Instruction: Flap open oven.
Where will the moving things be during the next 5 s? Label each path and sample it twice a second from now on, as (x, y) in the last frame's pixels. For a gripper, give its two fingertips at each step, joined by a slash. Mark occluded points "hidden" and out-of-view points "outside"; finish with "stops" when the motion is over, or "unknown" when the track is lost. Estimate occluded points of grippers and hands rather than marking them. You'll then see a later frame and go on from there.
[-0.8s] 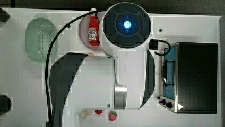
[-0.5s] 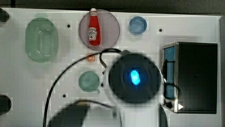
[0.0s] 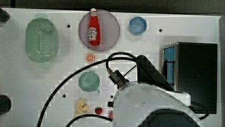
oven door with blue panel: (169, 73) (169, 73) (169, 73) (169, 73) (169, 73) (169, 73) (168, 73) (166, 72) (165, 72) (161, 72) (154, 72)
gripper: (136, 99)/(121, 81) (127, 91)/(122, 85) (139, 85)/(133, 80) (163, 76)/(157, 74) (173, 79)/(167, 77) (175, 77)/(170, 76) (175, 74)/(169, 73) (176, 75)/(170, 75) (168, 74)/(162, 74) (160, 72)/(155, 72) (145, 71)/(141, 72)

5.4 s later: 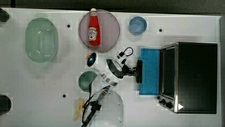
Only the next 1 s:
gripper: (138, 74)/(133, 74) (133, 72)/(129, 72) (118, 62)/(114, 58)

